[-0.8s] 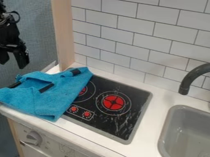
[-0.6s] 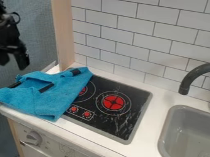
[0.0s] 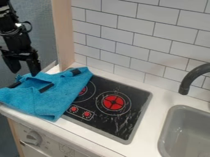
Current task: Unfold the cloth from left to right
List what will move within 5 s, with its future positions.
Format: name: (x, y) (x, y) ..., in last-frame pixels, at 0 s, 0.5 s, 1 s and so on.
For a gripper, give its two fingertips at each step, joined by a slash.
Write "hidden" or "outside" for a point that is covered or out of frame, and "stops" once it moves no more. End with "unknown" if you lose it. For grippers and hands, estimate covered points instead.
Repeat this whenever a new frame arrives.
blue cloth with black tape strips: (46, 94) (46, 94) (46, 94) (46, 94) (46, 94) (46, 94) (46, 94) (48, 94) (53, 94) (58, 96) (63, 101)
black robot gripper: (16, 72)/(35, 76) (28, 77)/(46, 80) (42, 81)/(58, 85) (40, 87)/(56, 91) (43, 89)/(52, 92) (46, 91)/(50, 92) (49, 83)/(54, 84) (57, 76)/(62, 77) (80, 83)/(85, 84) (102, 90)/(107, 91) (108, 103)/(114, 105)

